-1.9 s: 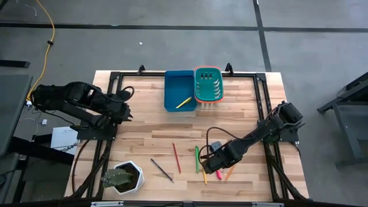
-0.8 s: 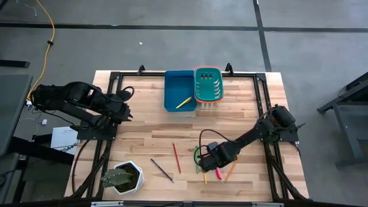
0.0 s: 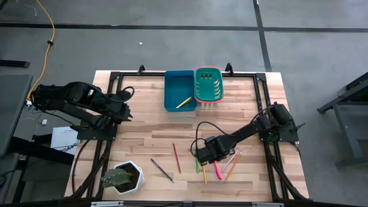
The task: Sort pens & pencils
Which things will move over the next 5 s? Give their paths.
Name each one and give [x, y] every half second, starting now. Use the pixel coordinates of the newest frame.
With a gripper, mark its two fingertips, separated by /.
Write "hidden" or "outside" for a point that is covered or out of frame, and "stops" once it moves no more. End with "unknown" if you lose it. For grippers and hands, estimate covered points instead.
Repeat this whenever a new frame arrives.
bright pink pen: [217, 167] [217, 167] [217, 167] [217, 167] [217, 167] [217, 167] [217, 167] [213, 166] [207, 158] [196, 143] [185, 125]
robot's left gripper: [132, 118]/[131, 120] [132, 118]/[131, 120] [131, 118]/[131, 120] [131, 118]/[131, 120] [131, 118]/[131, 120] [131, 118]/[131, 120] [131, 118]/[131, 120] [131, 118]/[131, 120] [132, 118]/[131, 119] [132, 117]/[132, 119] [138, 114]/[138, 116]
robot's right gripper: [213, 160]/[216, 159] [213, 161]/[217, 160] [212, 159]/[216, 157] [212, 158]/[215, 157] [212, 158]/[215, 157] [213, 158]/[214, 157] [213, 158]/[213, 158] [208, 157]/[209, 157] [201, 149]/[202, 149] [189, 132]/[190, 131] [179, 115]/[180, 115]

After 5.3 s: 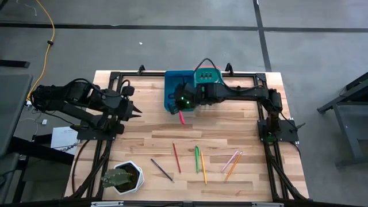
bright pink pen: [180, 113] [180, 106] [181, 100] [181, 93] [179, 97] [177, 101] stops
robot's left gripper: [142, 112]/[141, 114] [149, 106]/[148, 108] [152, 109]/[151, 111] [152, 109]/[151, 111] [151, 109]/[151, 111] [149, 113]/[148, 115] [142, 112]/[142, 114] [137, 112]/[137, 114] stops
robot's right gripper: [176, 103]/[177, 102] [180, 88]/[180, 87] [181, 86]/[182, 85] [179, 84]/[180, 84] [177, 85]/[179, 85] [180, 96]/[181, 95] [191, 127]/[192, 126] [208, 148]/[209, 148] [223, 160]/[225, 160] [215, 161]/[217, 162] [213, 155]/[215, 156]

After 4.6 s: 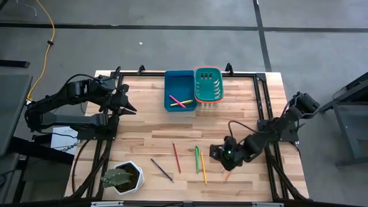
robot's left gripper: [136, 112]/[136, 114] [136, 113]/[135, 114] [136, 112]/[135, 114] [139, 114]/[138, 115] [133, 105]/[133, 107] [132, 94]/[131, 96] stops
robot's right gripper: [214, 158]/[216, 159] [211, 154]/[213, 155] [202, 154]/[204, 154] [204, 155]/[204, 152] [230, 142]/[229, 139] [244, 156]/[242, 153] [238, 158]/[236, 156] [233, 161]/[232, 158] [233, 161]/[231, 159] [231, 161]/[229, 159] [231, 163]/[229, 161]

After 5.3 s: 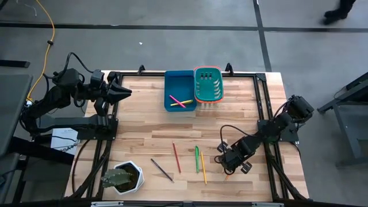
pale pink pen: [230, 162] [230, 162] [230, 162] [230, 162] hidden hidden hidden [177, 90] [180, 83] [180, 88] [178, 96]
robot's left gripper: [132, 93]/[132, 94] [132, 92]/[132, 94] [133, 93]/[132, 94] [133, 93]/[132, 94] [133, 93]/[132, 94] [132, 93]/[132, 94] [133, 99]/[133, 101] [134, 102]/[133, 104] [138, 105]/[138, 107] [142, 106]/[141, 108] [142, 106]/[141, 108]
robot's right gripper: [231, 163]/[229, 161] [230, 164]/[228, 162] [229, 164]/[227, 162] [228, 163]/[228, 162] [224, 161]/[224, 161] [208, 151]/[208, 151] [185, 120]/[185, 120] [177, 94]/[177, 94] [180, 85]/[180, 85] [180, 84]/[181, 83] [176, 92]/[176, 92]

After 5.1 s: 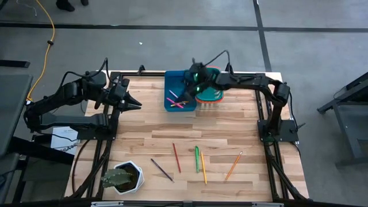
robot's left gripper: [142, 106]/[141, 108] [141, 110]/[140, 111] [144, 111]/[143, 112] [146, 108]/[145, 110] [144, 110]/[144, 112] [143, 111]/[142, 113] [143, 111]/[142, 113] [143, 111]/[142, 113] [143, 112]/[142, 113] [140, 113]/[140, 114] [140, 113]/[139, 115]
robot's right gripper: [174, 104]/[175, 103] [176, 140]/[176, 139] [187, 153]/[188, 151] [185, 155]/[186, 154] [188, 156]/[190, 156] [195, 155]/[197, 155] [195, 155]/[197, 155] [192, 154]/[195, 154] [190, 151]/[193, 150] [194, 151]/[197, 150] [194, 155]/[197, 154]

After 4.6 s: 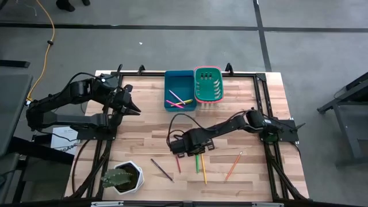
robot's right gripper: [194, 153]/[197, 152] [195, 155]/[198, 155] [196, 155]/[199, 154] [195, 155]/[198, 155] [196, 147]/[199, 146] [194, 147]/[197, 146] [195, 155]/[198, 156] [195, 159]/[198, 159] [195, 159]/[198, 159] [191, 161]/[194, 161] [195, 162]/[198, 162]

